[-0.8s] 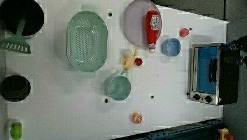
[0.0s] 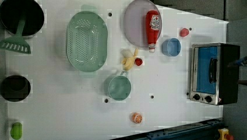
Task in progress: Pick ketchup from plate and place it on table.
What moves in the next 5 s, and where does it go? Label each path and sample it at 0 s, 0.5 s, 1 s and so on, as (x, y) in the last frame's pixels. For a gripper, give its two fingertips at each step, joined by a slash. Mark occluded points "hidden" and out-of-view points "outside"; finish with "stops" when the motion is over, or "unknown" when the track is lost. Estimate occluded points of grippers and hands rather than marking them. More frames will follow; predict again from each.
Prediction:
red ketchup bottle: (153, 29) (153, 29) (153, 29) (153, 29) (153, 29) (152, 28) (150, 25) (153, 23) (177, 27) (204, 35) (201, 54)
robot gripper: (228, 65)/(237, 82) (195, 55)/(206, 68) (170, 46)/(182, 57) (157, 41)/(168, 48) (147, 35)/(157, 39) (142, 30)/(152, 33) (142, 28)/(151, 29) (145, 25)/(154, 27) (168, 28)/(178, 30) (194, 36)/(203, 38) (191, 54)/(201, 56)

